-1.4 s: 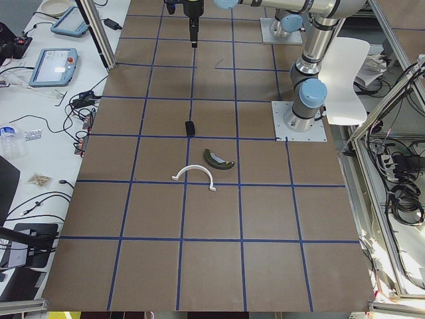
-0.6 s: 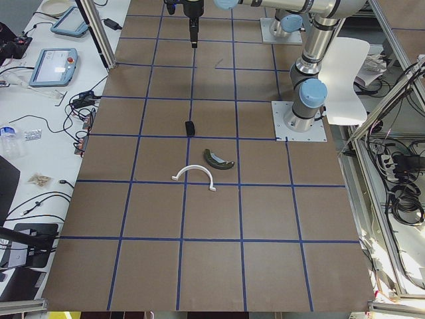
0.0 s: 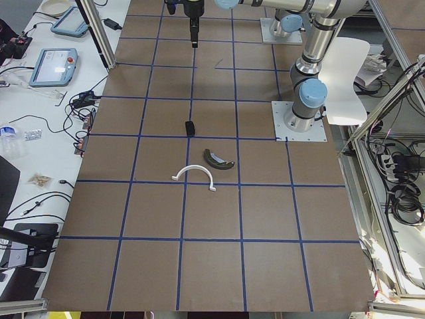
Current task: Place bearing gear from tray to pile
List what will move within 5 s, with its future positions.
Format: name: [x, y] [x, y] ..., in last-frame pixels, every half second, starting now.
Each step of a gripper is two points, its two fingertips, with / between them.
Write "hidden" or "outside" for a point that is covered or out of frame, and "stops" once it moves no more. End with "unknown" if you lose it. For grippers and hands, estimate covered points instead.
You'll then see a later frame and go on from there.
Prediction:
robot's left gripper: [195, 48]/[195, 34] [195, 48]/[196, 34] [195, 48]/[196, 34] [195, 48]/[196, 34] [195, 48]/[196, 34] [195, 48]/[195, 34] [194, 46]/[195, 40] [194, 43]/[194, 43] [195, 43]/[195, 43] [195, 45]/[195, 41] [195, 47]/[195, 34]

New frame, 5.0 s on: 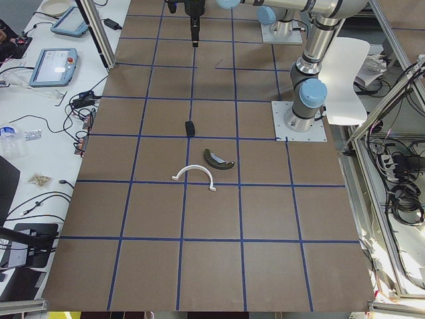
robot's right gripper: outside outside outside outside outside outside [197, 3]/[198, 1] [196, 26]/[197, 24] [202, 54]/[203, 52] [211, 74]/[211, 72] [209, 75]/[211, 69]

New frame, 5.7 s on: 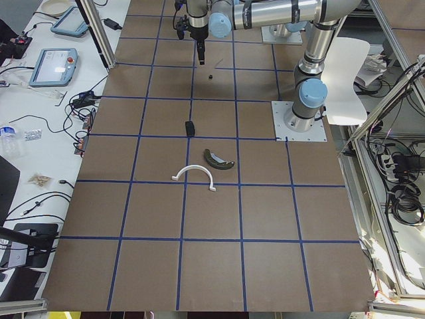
small black bearing gear: [211, 76] [211, 76] [211, 78] [211, 79] [209, 83] [205, 90] [201, 97] [201, 110] [202, 126] [203, 135] [203, 135]
robot's left gripper: [202, 64]/[201, 52] [212, 79]/[211, 68] [214, 83]/[213, 72] [212, 83]/[211, 72] [211, 82]/[210, 75] [210, 80]/[210, 77] [201, 97]/[201, 94] [198, 125]/[198, 122] [201, 137]/[201, 133] [203, 137]/[203, 132] [199, 130]/[200, 116]
robot's right gripper: [193, 39]/[197, 31] [196, 12]/[197, 4] outside outside outside outside outside outside outside outside outside

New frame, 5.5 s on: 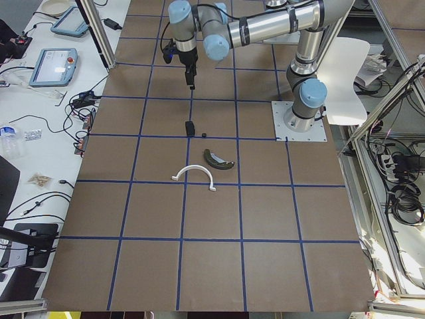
robot's left gripper: [192, 74]/[195, 62] [195, 54]/[198, 41] [196, 53]/[199, 41] [196, 54]/[198, 41] [196, 54]/[199, 41] [196, 54]/[199, 41] [197, 57]/[200, 44] [204, 70]/[205, 57] [206, 77]/[206, 65] [214, 79]/[213, 67] [216, 82]/[215, 71]
robot's right gripper: outside [201, 5]/[201, 4] [201, 23]/[201, 22] [205, 43]/[205, 42] [212, 70]/[213, 69] [214, 78]/[214, 77] [207, 77]/[207, 70] [196, 52]/[198, 43] [201, 25]/[203, 16] [207, 8]/outside [208, 1]/outside

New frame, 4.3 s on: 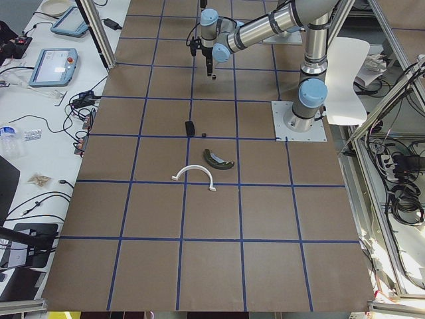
small black bearing gear: [214, 77] [214, 77] [214, 77] [214, 78] [208, 72] [201, 63] [204, 87] [206, 111] [208, 131] [208, 138] [211, 141]
robot's left gripper: [210, 76]/[210, 65] [215, 81]/[215, 70] [216, 83]/[215, 73] [214, 80]/[214, 77] [208, 74]/[207, 71] [201, 65]/[201, 62] [204, 85]/[205, 82] [209, 119]/[210, 115] [211, 134]/[212, 130] [210, 141]/[211, 137] [209, 144]/[211, 135]
robot's right gripper: [205, 13]/[207, 5] [208, 4]/outside outside outside stops

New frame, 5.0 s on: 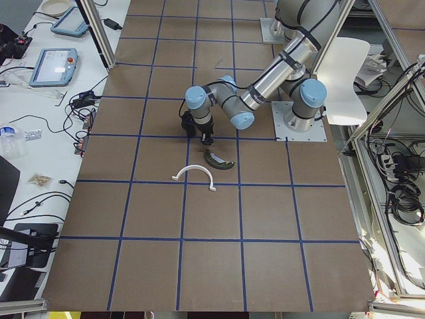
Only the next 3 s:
robot's left gripper: [209, 144]/[211, 136] [204, 132]/[207, 116] [196, 83]/[201, 68] [201, 62]/[203, 49] [201, 54]/[201, 42] [199, 57]/[200, 44] [200, 57]/[201, 44]

